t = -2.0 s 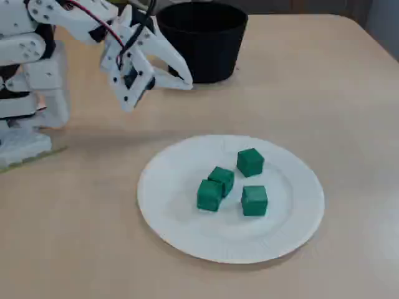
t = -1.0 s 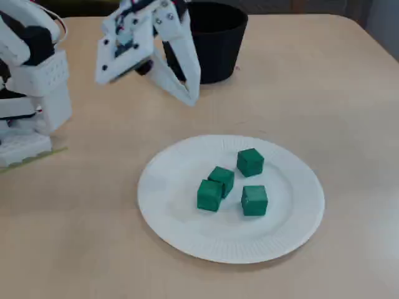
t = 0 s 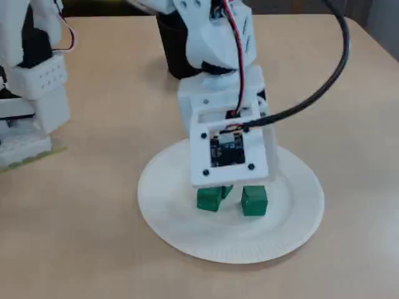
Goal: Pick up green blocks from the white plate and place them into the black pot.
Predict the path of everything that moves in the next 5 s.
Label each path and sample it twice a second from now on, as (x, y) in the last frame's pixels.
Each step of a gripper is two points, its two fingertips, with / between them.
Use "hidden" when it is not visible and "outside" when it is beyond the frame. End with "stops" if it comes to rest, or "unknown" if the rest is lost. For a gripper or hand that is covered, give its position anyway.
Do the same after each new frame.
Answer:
green block: (254, 201) (254, 201) (254, 201) hidden (287, 98) hidden hidden hidden hidden hidden hidden
gripper: (232, 186)/(269, 182) (235, 198)/(277, 194) (237, 203)/(270, 202) (252, 203)/(269, 202) (283, 4)/outside (206, 1)/outside (202, 11)/outside (231, 21)/(231, 21) (206, 140)/(206, 140) (189, 182)/(211, 181) (187, 182)/(233, 184)

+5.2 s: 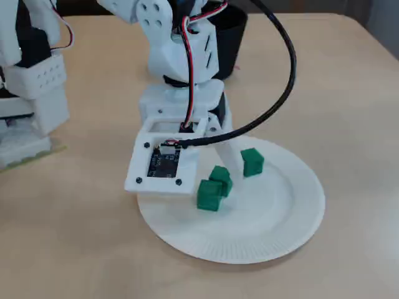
green block: (209, 196) (209, 196) (230, 179) (244, 1) hidden (205, 1) hidden hidden hidden hidden hidden
gripper: (190, 187)/(237, 190) (198, 200)/(233, 203) (222, 190)/(238, 189) outside outside (207, 8)/outside (214, 7)/(218, 0) (231, 102)/(231, 102) (205, 147)/(217, 146) (203, 174)/(239, 180) (200, 186)/(231, 193)

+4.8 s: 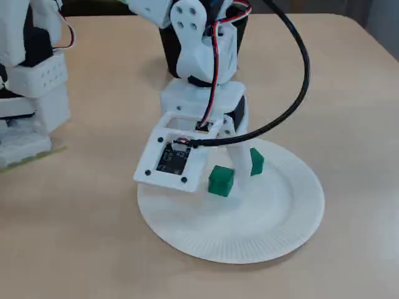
green block: (250, 163) (250, 163) (250, 163) (250, 163) (250, 163) (250, 163) (250, 163) (250, 163) (250, 163) (253, 164) (241, 165)
gripper: (201, 182)/(241, 190) (221, 190)/(235, 192) outside outside (200, 13)/(205, 2) (208, 11)/outside (202, 40)/(202, 40) (214, 103)/(214, 103) (242, 141)/(259, 130) (247, 159)/(280, 138) (237, 163)/(270, 146)

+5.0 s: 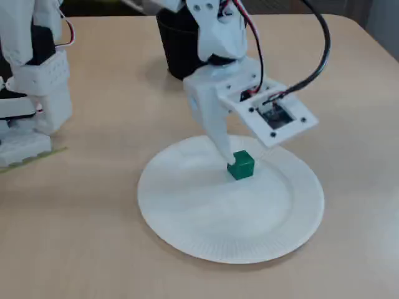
green block: (241, 165) (241, 165) (241, 165) (239, 166) (243, 149) (280, 72) hidden hidden hidden hidden hidden
gripper: (237, 163)/(270, 146) (227, 137)/(270, 116) (212, 160)/(250, 146) (223, 170)/(257, 158) (226, 171)/(240, 166) (275, 51)/(289, 37) outside (190, 2)/outside outside (184, 2)/(184, 2) (171, 95)/(171, 95)

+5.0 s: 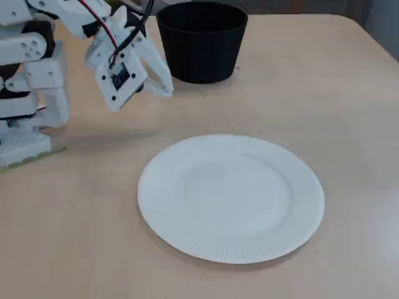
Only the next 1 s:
gripper: (171, 95)/(171, 95) (168, 106)/(168, 106) (168, 106)/(168, 105)

